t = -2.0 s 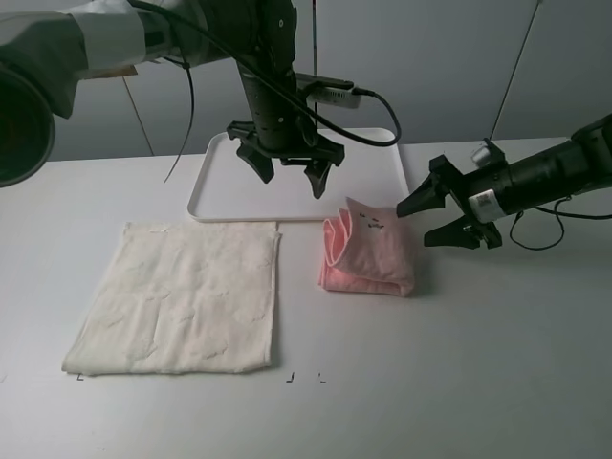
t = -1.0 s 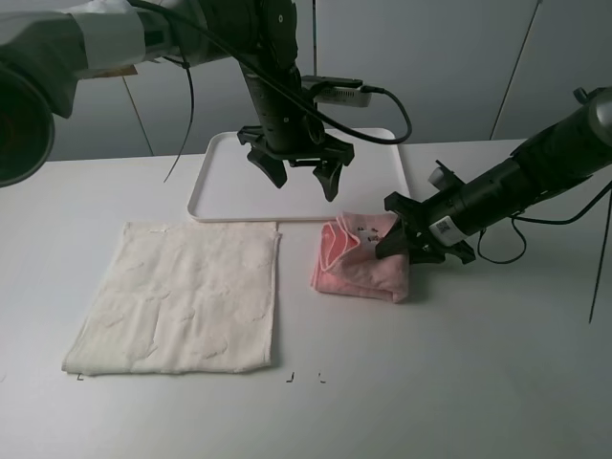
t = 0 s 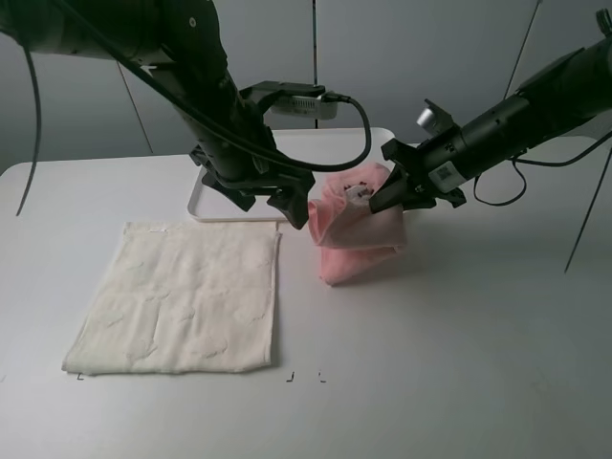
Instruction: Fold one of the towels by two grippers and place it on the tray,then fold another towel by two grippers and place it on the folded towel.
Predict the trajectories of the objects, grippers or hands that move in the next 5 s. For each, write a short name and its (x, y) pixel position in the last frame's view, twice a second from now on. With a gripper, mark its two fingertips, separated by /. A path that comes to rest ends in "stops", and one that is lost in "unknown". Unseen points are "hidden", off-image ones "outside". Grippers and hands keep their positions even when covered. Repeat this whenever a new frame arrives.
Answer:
pink towel: (358, 223) (296, 115) (287, 131) (307, 173) stops
left gripper: (247, 210)/(299, 229) (224, 209)/(278, 229) (225, 207)/(279, 228) (223, 209)/(278, 230) (218, 219)/(261, 235) (183, 256)/(215, 268) (112, 292)/(145, 303) (43, 327)/(81, 334) (24, 352)/(59, 365) (38, 337)/(53, 374) (41, 349)/(50, 393)
right gripper: (370, 207)/(377, 211) (311, 105)/(316, 110) (299, 116)/(305, 122) (306, 155)/(332, 162) (317, 131)/(366, 131) (340, 133)/(390, 120) (324, 200)/(365, 181) (290, 273)/(322, 253) (266, 319)/(293, 296) (252, 370)/(268, 335) (249, 379)/(263, 344)

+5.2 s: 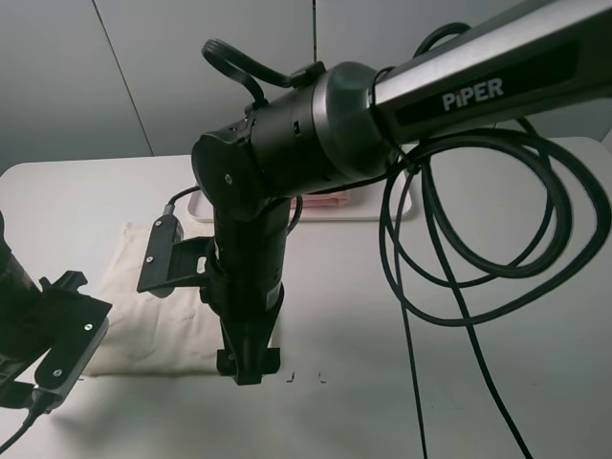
cream white towel: (183, 300) (183, 300) (183, 300) (183, 300) (183, 301) (182, 304) (178, 309) (182, 309) (196, 303) (200, 295) (203, 285)
left gripper: (46, 352)/(52, 400) (46, 352)/(52, 400) (50, 353)/(55, 401) (55, 354)/(59, 401) (63, 364)/(66, 390) (67, 372)/(69, 379) (60, 365)/(62, 371) (57, 350)/(59, 357) (64, 332)/(66, 339) (89, 293)/(90, 299) (100, 276)/(100, 282)
right gripper: (247, 382)/(261, 346) (239, 391)/(254, 354) (249, 400)/(260, 360) (258, 409)/(266, 366) (259, 398)/(265, 375) (256, 388)/(260, 381) (252, 388)/(256, 380) (247, 380)/(252, 373) (240, 352)/(246, 347) (239, 289)/(245, 288) (235, 269)/(240, 272)

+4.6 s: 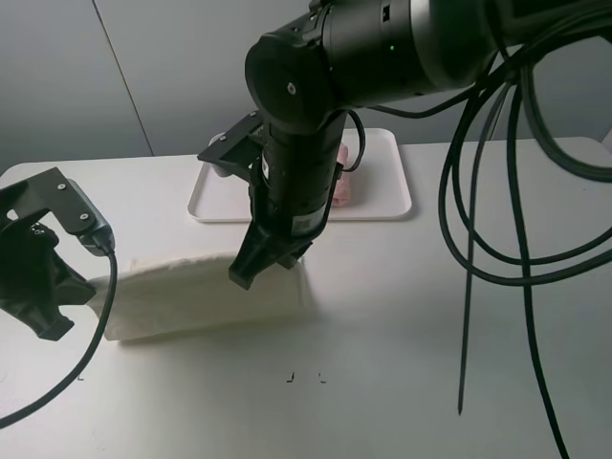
cream white towel: (201, 295) (203, 284) (207, 283) stops
left gripper: (92, 288)/(93, 294) (100, 276)/(101, 281) (92, 281)/(112, 278) (80, 286)/(119, 276) (57, 288)/(112, 280) (53, 294)/(114, 286) (66, 304)/(124, 292) (57, 285)/(117, 277) (60, 280)/(121, 278) (66, 287)/(126, 289) (69, 293)/(127, 295)
right gripper: (239, 281)/(245, 281) (234, 267)/(240, 270) (232, 248)/(248, 254) (239, 242)/(269, 245) (271, 271)/(321, 252) (287, 288)/(346, 258) (289, 295)/(346, 263) (291, 294)/(346, 261) (294, 295)/(348, 261) (294, 297)/(349, 262) (290, 293)/(344, 259)

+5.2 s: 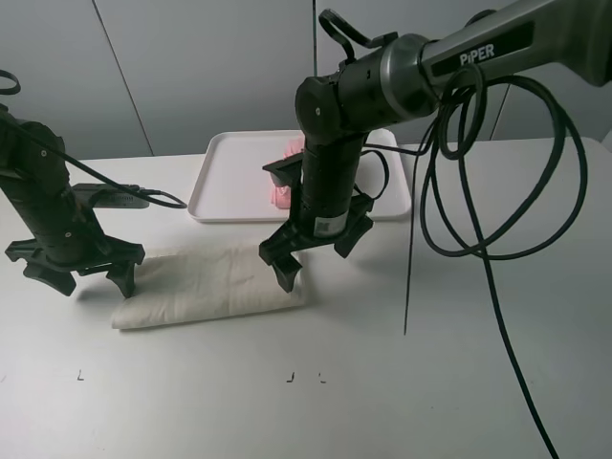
cream white towel: (210, 283) (210, 283) (210, 283) (211, 285) (211, 285) (203, 286) (187, 288) (173, 287) (167, 289) (163, 287) (162, 279)
left gripper: (70, 296)/(128, 297) (70, 296)/(128, 297) (70, 296)/(128, 297) (70, 296)/(128, 297) (70, 296)/(128, 297) (70, 296)/(128, 297) (70, 296)/(128, 297) (70, 295)/(128, 297) (67, 294)/(125, 297) (66, 283)/(125, 287) (69, 258)/(127, 263)
right gripper: (288, 292)/(342, 257) (275, 277)/(330, 245) (273, 278)/(329, 251) (277, 283)/(315, 266) (281, 281)/(296, 272) (266, 275)/(276, 268) (232, 264)/(242, 259) (174, 252)/(184, 251) (152, 268)/(160, 270) (142, 274)/(150, 277) (147, 268)/(155, 271)

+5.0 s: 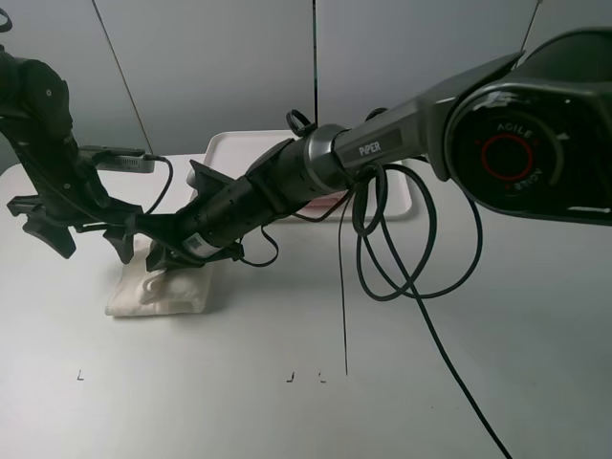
cream white towel: (162, 279) (162, 276) (162, 275) (162, 274) (162, 273) (164, 249) (191, 206) (278, 131) (297, 155) (300, 157) (303, 158)
left gripper: (69, 258)/(127, 263) (63, 208)/(122, 211) (64, 208)/(123, 210) (66, 208)/(124, 209) (67, 208)/(125, 208) (68, 208)/(126, 208) (69, 209)/(127, 209) (71, 210)/(129, 209) (74, 210)/(131, 209) outside outside
right gripper: (147, 268)/(155, 271) (151, 273)/(159, 275) (161, 267)/(178, 272) (170, 261)/(197, 269) (180, 254)/(215, 266) (181, 232)/(201, 238) (207, 190)/(214, 192) (292, 113)/(302, 117) (320, 128)/(346, 137) (389, 118)/(407, 132) (458, 109)/(469, 126)

